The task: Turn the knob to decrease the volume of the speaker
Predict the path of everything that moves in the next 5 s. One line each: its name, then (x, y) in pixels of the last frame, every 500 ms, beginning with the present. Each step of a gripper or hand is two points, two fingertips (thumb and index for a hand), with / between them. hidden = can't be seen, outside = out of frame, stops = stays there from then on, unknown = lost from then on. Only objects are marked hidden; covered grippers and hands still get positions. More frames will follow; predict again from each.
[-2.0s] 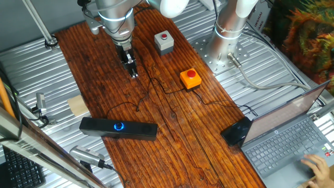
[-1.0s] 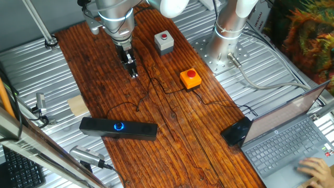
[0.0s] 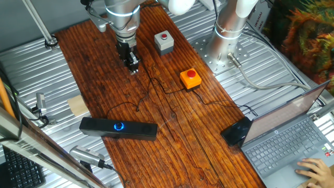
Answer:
human hand on the right: (307, 185)/(295, 171) (310, 184)/(298, 168) (311, 184)/(299, 167) (310, 184)/(298, 167) (309, 185)/(297, 168) (308, 186)/(296, 170) (308, 186)/(294, 172) (307, 186)/(293, 175) (311, 185)/(296, 174) (314, 185)/(299, 174) (305, 186)/(299, 170)

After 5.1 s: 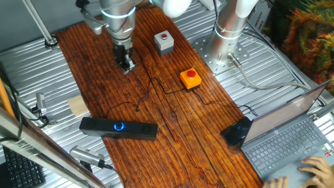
human hand on the right: (303, 186)/(299, 169) (302, 186)/(299, 168) (302, 186)/(299, 167) (302, 186)/(299, 167) (302, 186)/(300, 172) (302, 186)/(298, 168) (302, 186)/(300, 172) (303, 186)/(300, 172) (306, 185)/(302, 169) (316, 179)/(300, 168) (310, 179)/(298, 166)
human hand on the left: (297, 187)/(287, 177) (293, 186)/(281, 173) (293, 186)/(280, 173) (293, 186)/(279, 173) (292, 186)/(279, 173) (292, 185)/(279, 172) (293, 185)/(280, 174) (296, 187)/(287, 183) (296, 187)/(288, 184) (293, 184)/(284, 175) (294, 179)/(279, 167)
gripper: (124, 73)/(124, 73) (114, 91)/(114, 91) (119, 109)/(119, 109) (116, 118)/(116, 118) (118, 119)/(118, 119) (118, 120)/(118, 120) stops

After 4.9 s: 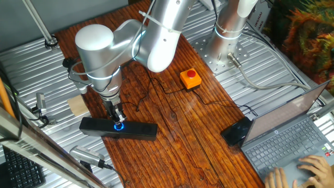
human hand on the left: (295, 181)/(281, 168) (289, 172)/(272, 163) (288, 169)/(268, 161) outside outside outside outside outside outside outside outside

